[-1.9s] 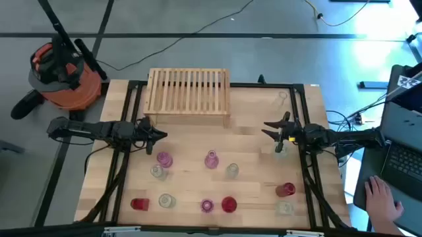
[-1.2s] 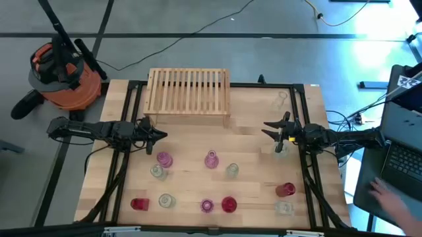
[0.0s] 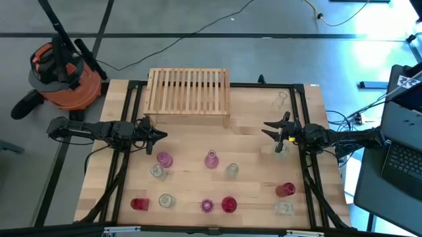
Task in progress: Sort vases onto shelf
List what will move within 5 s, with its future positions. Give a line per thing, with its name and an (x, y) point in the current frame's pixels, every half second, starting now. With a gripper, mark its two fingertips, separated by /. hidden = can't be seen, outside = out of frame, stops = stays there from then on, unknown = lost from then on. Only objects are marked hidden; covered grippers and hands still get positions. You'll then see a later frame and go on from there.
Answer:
robot's left gripper: (168, 135)/(168, 135) (168, 135)/(168, 135) (168, 135)/(168, 135) (169, 134)/(169, 134) (146, 104)/(146, 104) (128, 92)/(127, 92) (128, 81)/(127, 81) (131, 79)/(130, 79) stops
robot's right gripper: (262, 129)/(263, 124) (265, 122)/(267, 117) (278, 106)/(279, 103) (295, 94)/(295, 93) (295, 84)/(297, 79) (263, 68)/(268, 63) (284, 90)/(295, 81) (275, 106)/(290, 104) (278, 104)/(292, 106) (275, 101)/(289, 102) (271, 99)/(284, 100)

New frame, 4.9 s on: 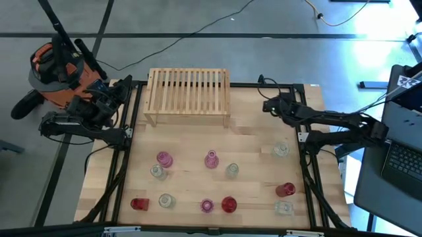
clear glass bud vase: hidden hidden hidden hidden (255, 71) (223, 61) (195, 55) (189, 64) (190, 69) (191, 71) (191, 73)
robot's right gripper: (271, 100)/(284, 100) (273, 98)/(283, 99) (274, 98)/(279, 98) (263, 89)/(267, 88) (250, 67)/(254, 64) (220, 56)/(223, 52) (190, 55)/(191, 50) (185, 63)/(187, 59) (186, 66)/(188, 62) (184, 66)/(187, 59) (181, 55)/(186, 44)

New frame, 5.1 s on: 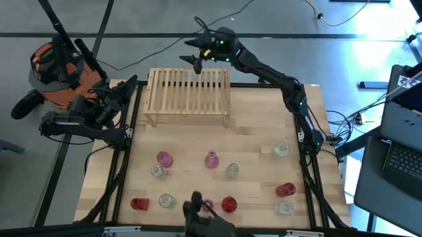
pink glass vase: (212, 159) (212, 159) (212, 159) (212, 159) (212, 159) (211, 159) (212, 159) (208, 145) (200, 115) (205, 86) (208, 69)
robot's left gripper: (137, 76)/(137, 76) (142, 79)/(142, 79) (146, 82)/(146, 82) (147, 87)/(146, 87) (146, 87)/(146, 87) (147, 87)/(146, 87) (147, 87)/(146, 87) (147, 87)/(146, 87) (147, 86)/(146, 86) (146, 82)/(145, 83) (144, 80)/(144, 80)
robot's right gripper: (180, 54)/(184, 42) (209, 107)/(201, 95) (232, 137)/(226, 129) (226, 154)/(222, 148) (213, 160)/(208, 152) (207, 162)/(203, 156) (207, 161)/(205, 158) (207, 152)/(204, 149) (197, 117)/(195, 112) (205, 65)/(206, 60) (201, 63)/(202, 59)

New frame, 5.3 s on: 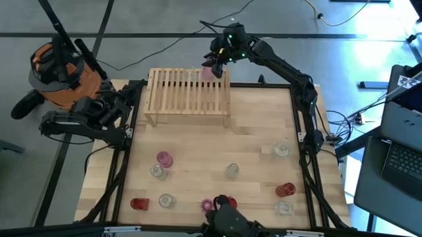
robot's right gripper: (202, 63)/(203, 60) (201, 65)/(202, 61) (200, 64)/(202, 58) (198, 57)/(199, 49) (217, 67)/(218, 61) (215, 75)/(217, 70) (212, 81)/(213, 76) (211, 82)/(213, 77) (205, 93)/(206, 89) (202, 85)/(203, 80) (204, 81)/(206, 76)

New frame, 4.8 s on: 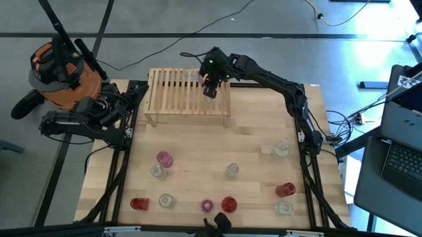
clear ribbed glass vase: (232, 171) (232, 171) (232, 171) (232, 171) (232, 171) (232, 171) (232, 171) (231, 170) (217, 144) (194, 92) (186, 78)
robot's left gripper: (149, 86)/(149, 86) (149, 86)/(149, 86) (149, 87)/(149, 87) (154, 91)/(154, 91) stops
robot's right gripper: (203, 83)/(205, 78) (206, 78)/(208, 73) (209, 83)/(211, 78) (239, 122)/(238, 116) (232, 167)/(230, 161) (235, 175)/(230, 163) (233, 175)/(228, 163) (229, 172)/(226, 168) (215, 151)/(213, 146) (186, 89)/(186, 84) (184, 81)/(185, 77)

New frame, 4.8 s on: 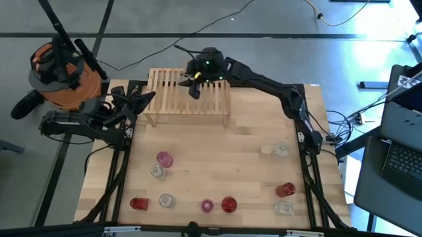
clear ribbed glass vase: (185, 79) (189, 77) (186, 78) (184, 78) (183, 78) (175, 84) (167, 90) (166, 90) (167, 89) (168, 90) (170, 93)
robot's left gripper: (156, 93)/(155, 93) (155, 91)/(155, 91) (155, 91)/(155, 91) (155, 91)/(155, 91) (155, 91)/(155, 91) (157, 93)/(157, 93) (146, 86)/(146, 86) (147, 94)/(147, 94) (153, 88)/(153, 88) (160, 88)/(160, 88) (161, 90)/(161, 90)
robot's right gripper: (180, 82)/(181, 78) (185, 79)/(186, 75) (183, 83)/(184, 77) (181, 82)/(183, 74) (180, 81)/(182, 73) (180, 82)/(182, 74) (178, 85)/(179, 78) (179, 82)/(180, 79) (181, 83)/(181, 81) (183, 83)/(184, 81) (184, 88)/(184, 86)

